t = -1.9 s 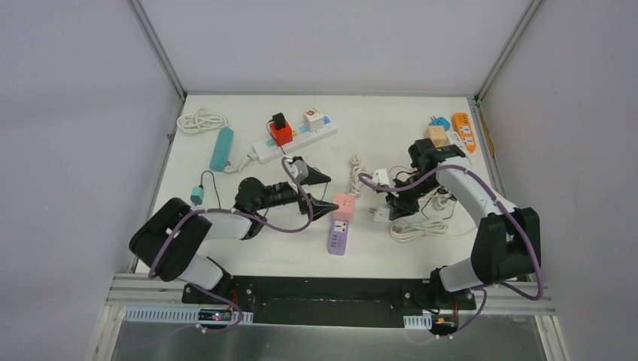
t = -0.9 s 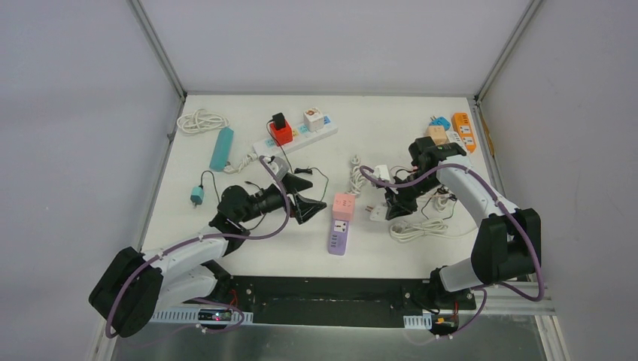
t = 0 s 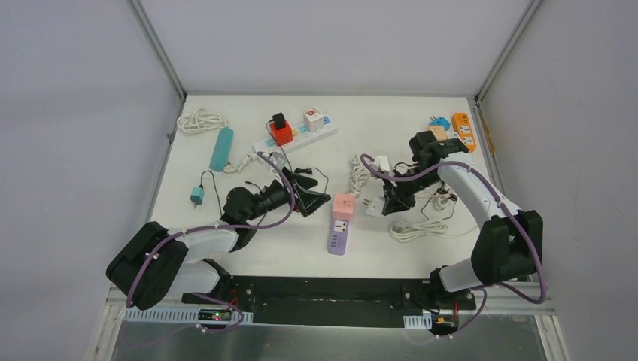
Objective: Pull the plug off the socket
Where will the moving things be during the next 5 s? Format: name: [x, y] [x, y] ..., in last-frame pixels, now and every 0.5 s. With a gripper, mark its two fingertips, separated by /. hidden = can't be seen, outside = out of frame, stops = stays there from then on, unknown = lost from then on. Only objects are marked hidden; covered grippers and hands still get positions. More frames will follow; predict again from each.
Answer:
white plug adapter: [376, 206] [367, 197] [361, 189] [358, 185] [356, 183] [356, 182] [349, 186] [316, 180] [262, 175] hidden hidden
robot's left gripper: [317, 178]/[329, 194] [323, 179]/[334, 199] [323, 178]/[335, 195] [326, 182]/[337, 194] [338, 181]/[346, 190] [350, 180]/[353, 183] [351, 183]/[352, 184] [309, 175]/[312, 177] [261, 176]/[265, 176] [236, 184]/[239, 183] [221, 182]/[225, 180]
robot's right gripper: [383, 213]/[383, 209] [373, 204]/[373, 201] [365, 199]/[366, 197] [361, 195]/[361, 193] [358, 192]/[358, 191] [357, 193]/[357, 192] [356, 198]/[358, 191] [359, 204]/[363, 194] stops

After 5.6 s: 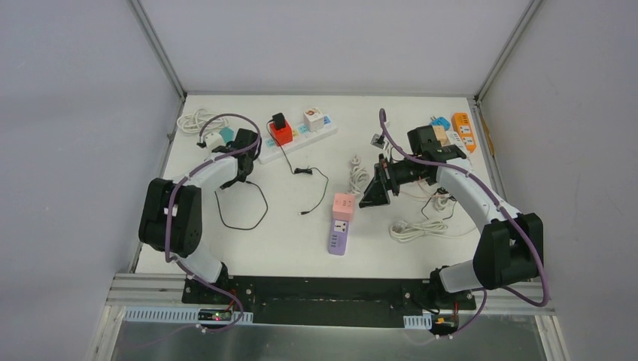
robot's left gripper: [213, 181]/[216, 179] [202, 189]/[213, 182] [196, 196]/[217, 180] [215, 188]/[242, 173] [234, 182]/[263, 172] [263, 181]/[289, 176] [293, 179]/[315, 183] [315, 189]/[334, 201] [317, 194]/[337, 211] [297, 205]/[319, 218] [293, 203]/[316, 212]
robot's right gripper: [360, 204]/[364, 193] [360, 204]/[365, 194] [360, 205]/[365, 193] [361, 205]/[366, 193] [362, 205]/[366, 193] [362, 206]/[367, 193] [362, 205]/[367, 193] [362, 206]/[367, 193] [360, 209]/[365, 192] [343, 213]/[347, 186] [340, 221]/[343, 198]

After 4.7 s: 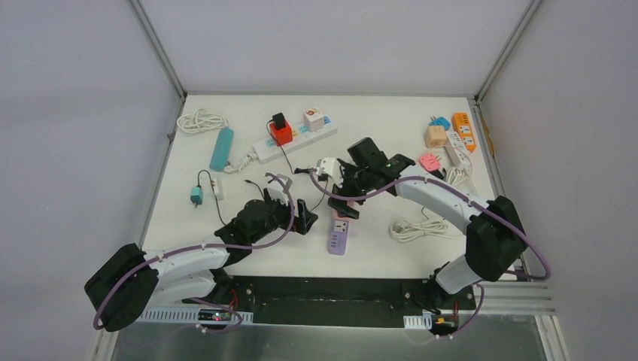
robot's left gripper: [295, 203]/[317, 214] [293, 204]/[316, 212] [309, 212]/[328, 214] [331, 223]/[344, 224] [338, 225]/[349, 224] stops
robot's right gripper: [339, 215]/[343, 188] [341, 217]/[343, 200] [349, 219]/[351, 202] [348, 216]/[351, 199] stops

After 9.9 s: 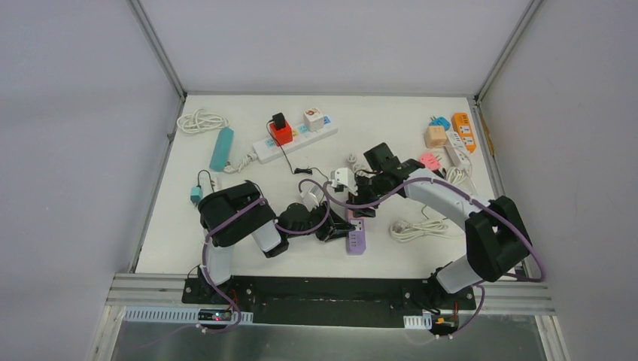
pink cube plug: [356, 206] [363, 204] [363, 204] [359, 207] [362, 206] [366, 202] [378, 188] [405, 155] [412, 144] [413, 140] [407, 143]
robot's left gripper: [347, 229]/[351, 228] [348, 230]/[352, 229] [348, 229]/[353, 229] [348, 230]/[353, 229] [349, 229]/[353, 229] [349, 229]/[353, 229] [343, 224]/[355, 223] [315, 212]/[335, 216] [273, 184]/[300, 192] [264, 187]/[293, 195] [264, 184]/[293, 192]
robot's right gripper: [353, 215]/[353, 198] [358, 212]/[359, 198] [358, 212]/[359, 198] [356, 217]/[356, 199] [360, 212]/[362, 197] [363, 207]/[366, 193] [373, 196]/[378, 182] [399, 160]/[410, 150] [404, 140]/[418, 134] [410, 146]/[424, 139] [410, 144]/[423, 133]

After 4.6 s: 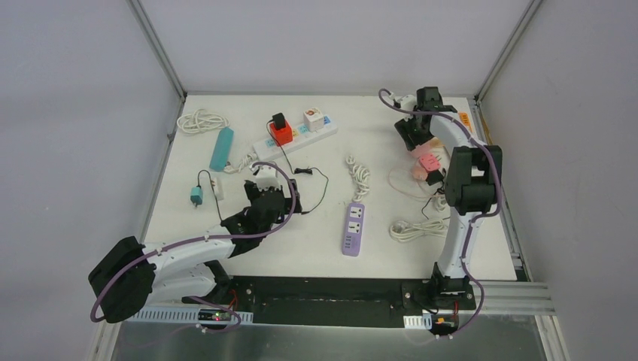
purple power strip: [353, 228] [353, 228] [353, 228] [353, 228] [353, 228] [353, 228] [353, 228] [353, 228] [353, 228] [354, 228] [362, 217]
robot's right gripper: [410, 147]/[424, 139] [409, 146]/[427, 129] [410, 142]/[431, 124] [419, 125]/[448, 113] [378, 162]/[393, 156] [370, 164]/[387, 159] [353, 175]/[373, 170] [350, 180]/[371, 175] [349, 184]/[369, 180] [356, 182]/[366, 180] [360, 174]/[369, 170]

